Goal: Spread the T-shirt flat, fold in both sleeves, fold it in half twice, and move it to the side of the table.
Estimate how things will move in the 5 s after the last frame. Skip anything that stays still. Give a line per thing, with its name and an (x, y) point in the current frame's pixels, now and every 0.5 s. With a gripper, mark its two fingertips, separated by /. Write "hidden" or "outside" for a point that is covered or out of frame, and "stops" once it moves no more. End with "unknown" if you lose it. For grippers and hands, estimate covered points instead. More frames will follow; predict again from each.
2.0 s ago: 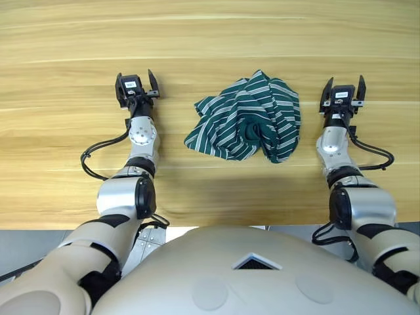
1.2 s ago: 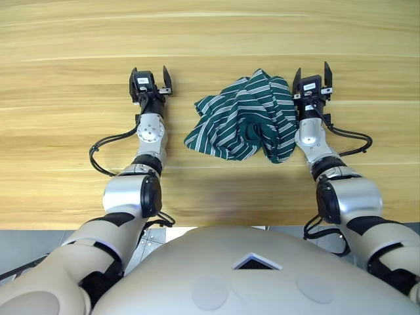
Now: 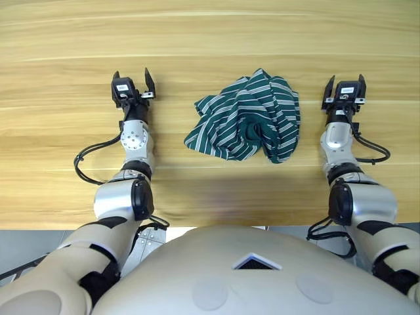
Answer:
green striped T-shirt: (248, 119) (248, 119) (248, 119) (248, 119) (248, 119) (246, 117) (237, 115) (233, 115) (229, 115) (226, 112) (222, 103)
left gripper: (117, 71)/(146, 67) (162, 75)/(192, 110) (197, 110)/(207, 139) (223, 141)/(219, 162) (217, 147)/(215, 156) (204, 127)/(203, 131) (172, 87)/(173, 92) (169, 83)/(170, 88) (166, 80)/(167, 85) (162, 77)/(164, 82) (157, 76)/(159, 81)
right gripper: (335, 75)/(361, 74) (324, 108)/(350, 92) (310, 122)/(328, 104) (298, 133)/(309, 113) (295, 136)/(306, 117) (291, 144)/(301, 123) (285, 154)/(294, 135) (275, 158)/(284, 139) (266, 161)/(273, 142) (261, 159)/(268, 139) (271, 132)/(281, 111)

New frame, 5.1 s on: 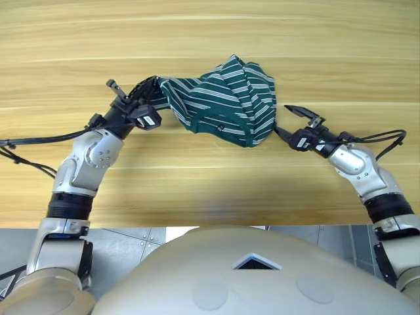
green striped T-shirt: (222, 102) (199, 105) (203, 105) (205, 105) (206, 105) (206, 104) (208, 102) (209, 100) (210, 102) (207, 95) (197, 38)
left gripper: (156, 76)/(158, 81) (129, 81)/(131, 85) (144, 77)/(147, 81) (157, 76)/(160, 80) (163, 77)/(167, 81) (165, 78)/(169, 81) (161, 78)/(164, 81) (156, 78)/(160, 81) (122, 71)/(127, 73) (58, 56)/(67, 56) outside
right gripper: (273, 127)/(283, 106) (270, 127)/(280, 108) (269, 126)/(272, 107) (257, 119)/(259, 99) (243, 120)/(242, 99) (243, 112)/(240, 93) (250, 103)/(249, 90) (258, 94)/(257, 86) (290, 81)/(292, 75) (346, 64)/(352, 56) outside

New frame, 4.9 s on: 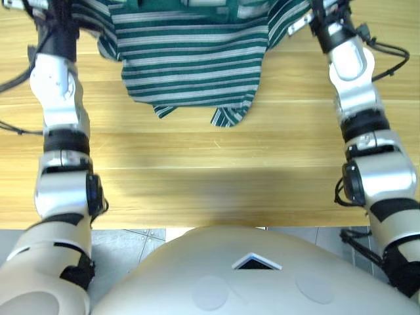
green striped T-shirt: (192, 47) (220, 1) (222, 38) (225, 74) (224, 89) (221, 91) (219, 91) (224, 92) (233, 93) (242, 94) (241, 103)
left gripper: outside outside outside (130, 100)/(150, 120) (154, 94)/(172, 113) (179, 120)/(193, 140) (171, 106)/(191, 126) (145, 79)/(171, 95) (122, 59)/(150, 73) (98, 39)/(128, 50) (116, 45)/(141, 59)
right gripper: outside outside outside (303, 128)/(314, 112) (300, 111)/(313, 94) (292, 100)/(305, 83) (287, 107)/(298, 92) (269, 115)/(276, 102) (241, 116)/(243, 105) (212, 118)/(209, 107) (203, 114)/(202, 104)

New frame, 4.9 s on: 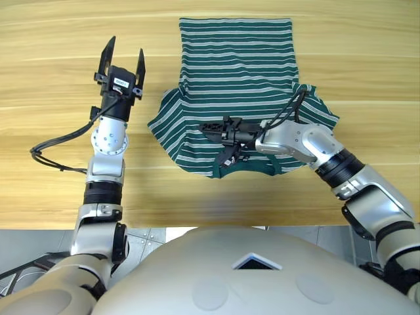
left gripper: (115, 35)/(142, 48) (121, 84)/(138, 102) (156, 123)/(159, 140) (158, 111)/(161, 129) (162, 116)/(163, 126) (162, 114)/(164, 120) (171, 109)/(172, 112) (194, 112)/(195, 114) (209, 112)/(212, 123) (206, 122)/(214, 139) (192, 109)/(205, 129)
right gripper: (202, 133)/(198, 127) (204, 37)/(218, 10) (327, 0)/(372, 0) (332, 0)/(376, 0) (337, 0)/(377, 0) (339, 0)/(374, 0) (338, 4)/(370, 0) (336, 10)/(365, 0) (330, 14)/(357, 0) (336, 20)/(362, 4) (337, 120)/(352, 108)

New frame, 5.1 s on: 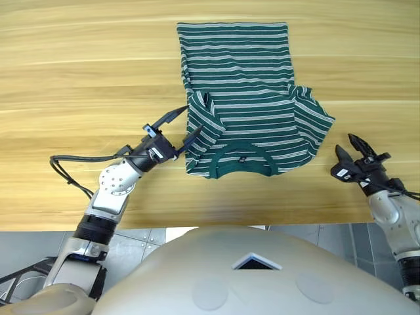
left gripper: (188, 106)/(203, 125) (194, 102)/(210, 122) (200, 105)/(215, 123) (201, 106)/(216, 125) (199, 108)/(215, 126) (206, 101)/(221, 120) (226, 87)/(238, 108) (239, 80)/(249, 102) (241, 84)/(250, 105) (233, 90)/(241, 109) (218, 98)/(226, 116)
right gripper: (337, 144)/(348, 133) (322, 138)/(329, 121) (326, 128)/(329, 108) (329, 117)/(331, 103) (321, 102)/(322, 97) (309, 96)/(311, 92) (315, 100)/(317, 95) (309, 106)/(312, 100) (285, 116)/(291, 106) (279, 126)/(287, 113) (284, 136)/(294, 121)

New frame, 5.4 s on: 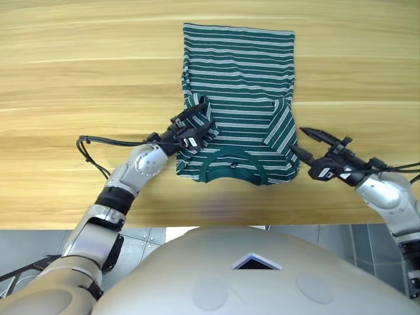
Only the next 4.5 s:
left gripper: (207, 104)/(214, 121) (204, 125)/(207, 143) (201, 147)/(199, 165) (199, 163)/(194, 180) (196, 161)/(194, 167) (197, 157)/(195, 160) (198, 154)/(197, 157) (199, 153)/(197, 156) (199, 151)/(197, 155) (199, 149)/(198, 152)
right gripper: (289, 144)/(299, 127) (299, 147)/(307, 131) (308, 149)/(315, 134) (316, 153)/(321, 138) (301, 168)/(303, 152) (305, 164)/(307, 150) (304, 152)/(307, 138) (297, 162)/(297, 147) (293, 165)/(293, 151) (289, 162)/(290, 154)

